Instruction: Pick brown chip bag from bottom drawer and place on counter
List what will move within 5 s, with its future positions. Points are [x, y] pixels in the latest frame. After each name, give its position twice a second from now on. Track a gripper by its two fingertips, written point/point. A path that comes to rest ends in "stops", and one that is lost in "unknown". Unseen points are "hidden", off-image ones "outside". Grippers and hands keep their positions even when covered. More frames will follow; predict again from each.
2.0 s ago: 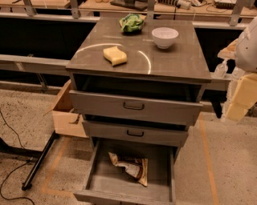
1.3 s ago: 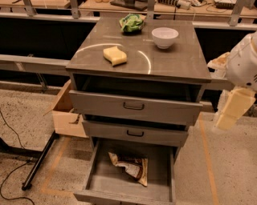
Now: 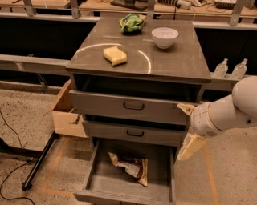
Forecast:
robot gripper with tan fingers: [177, 105]/[179, 159] [168, 112]/[166, 159] [159, 119]/[153, 160] [153, 127]/[149, 164] [151, 134]/[149, 170] [149, 137]/[146, 174] [147, 138]/[145, 175] [148, 146]/[143, 181] [145, 153]/[139, 186] [139, 156]/[135, 187] [134, 158]/[132, 185]

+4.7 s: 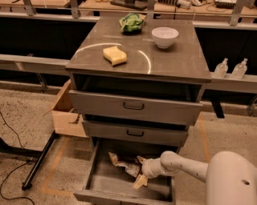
brown chip bag: [131, 167] [131, 168] [130, 169] [129, 171] [130, 172] [132, 173] [135, 172] [137, 171] [140, 166] [142, 159] [143, 153]
robot gripper with tan fingers: [137, 157]/[134, 188] [133, 159]/[130, 183] [128, 160]/[127, 179] [125, 162]/[124, 175] [125, 164]/[124, 171] [127, 165]/[125, 168] [130, 164]/[128, 167] [133, 162]/[131, 166] [136, 157]/[134, 161] [139, 149]/[138, 154] [141, 143]/[140, 147]

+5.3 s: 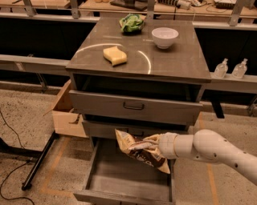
brown chip bag: [143, 150] [143, 136] [144, 123] [146, 111] [149, 96] [151, 70] [152, 43] [147, 35] [144, 36] [142, 43] [139, 48]
robot gripper with tan fingers: [141, 140]/[140, 145] [142, 125]/[141, 130] [144, 111]/[143, 117] [146, 98]/[145, 104] [151, 81]/[149, 88] [155, 52]/[153, 61] [157, 23]/[154, 34] [150, 16]/[147, 25] [145, 19]/[143, 27] [141, 26]/[140, 34] [139, 27]/[139, 45]

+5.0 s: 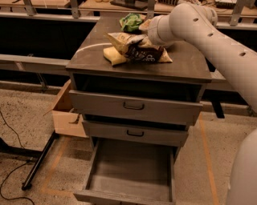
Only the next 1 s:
robot gripper with tan fingers: [139, 27]/[139, 45] [147, 14]/[145, 60] [161, 4]/[156, 63]

